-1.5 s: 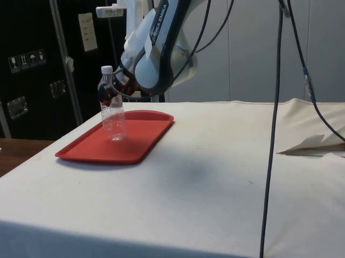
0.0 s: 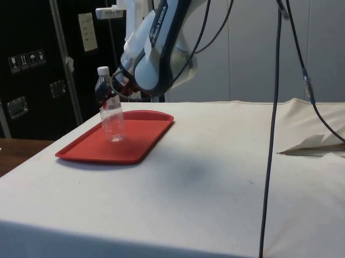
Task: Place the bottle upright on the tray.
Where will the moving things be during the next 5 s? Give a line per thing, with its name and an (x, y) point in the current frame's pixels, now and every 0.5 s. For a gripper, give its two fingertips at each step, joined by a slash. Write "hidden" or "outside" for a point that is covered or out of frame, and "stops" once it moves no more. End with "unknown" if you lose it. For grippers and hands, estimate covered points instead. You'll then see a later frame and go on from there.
black robot gripper: (100, 104)/(120, 101) (100, 104)/(122, 101) (101, 104)/(123, 101) (102, 104)/(126, 101) (104, 102)/(128, 98) (102, 92)/(127, 89) (101, 84)/(126, 80) (101, 81)/(126, 77) (102, 80)/(127, 76) (103, 79)/(127, 74) (104, 78)/(127, 72)

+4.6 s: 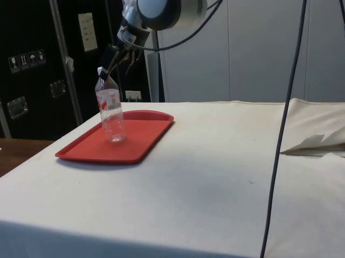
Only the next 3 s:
black robot gripper: (103, 79)/(127, 74) (104, 77)/(127, 71) (107, 78)/(127, 72) (112, 78)/(127, 72) (117, 78)/(127, 72) (122, 78)/(127, 71) (122, 69)/(127, 64)

